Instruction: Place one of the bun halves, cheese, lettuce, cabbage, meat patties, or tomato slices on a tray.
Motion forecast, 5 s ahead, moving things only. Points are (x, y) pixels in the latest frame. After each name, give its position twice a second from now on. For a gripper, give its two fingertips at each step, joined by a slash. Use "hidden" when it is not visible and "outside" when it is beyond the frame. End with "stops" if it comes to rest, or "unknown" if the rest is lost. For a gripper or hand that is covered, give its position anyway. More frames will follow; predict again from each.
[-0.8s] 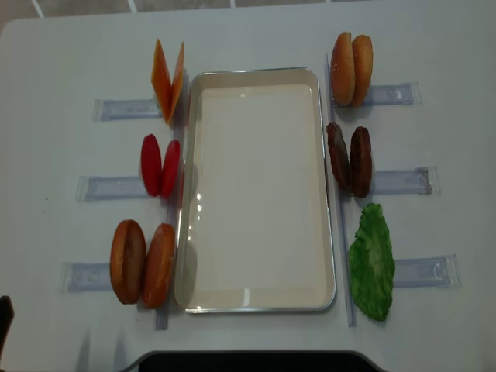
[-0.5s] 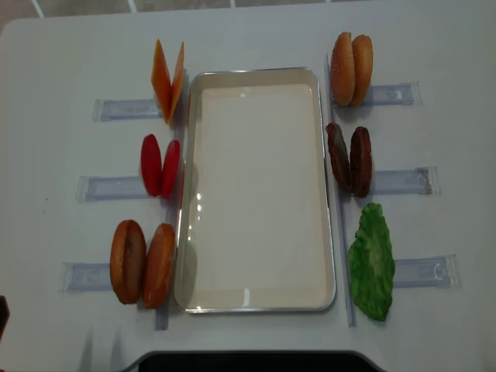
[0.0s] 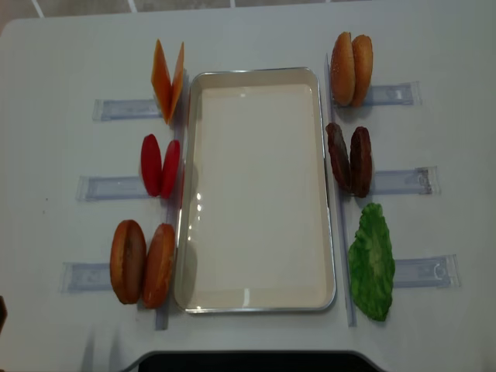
bottom bun half: (159, 266) (159, 266) (159, 266) (159, 266) (159, 266) (159, 266) (159, 266) (158, 267) (162, 249) (187, 193) (222, 185)
black robot gripper: outside outside outside outside (67, 203)/(97, 196) (99, 226)/(131, 220) (132, 249)/(164, 243) (146, 261)/(170, 258) (152, 247)/(169, 246) (171, 189)/(191, 188) (207, 181)/(225, 180)

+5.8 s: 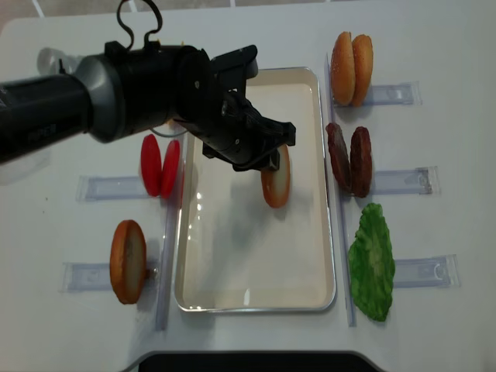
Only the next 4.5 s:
bottom bun half: (275, 174) (277, 179) (275, 182) (266, 193) (253, 199) (245, 206) stops
black robot gripper: (262, 170)/(276, 169) (262, 175)/(277, 174) (259, 179)/(274, 178) (246, 195)/(264, 195) (224, 198)/(251, 200) (196, 177)/(239, 182) (147, 130)/(194, 133) (57, 132)/(105, 130) (5, 195)/(55, 190) outside

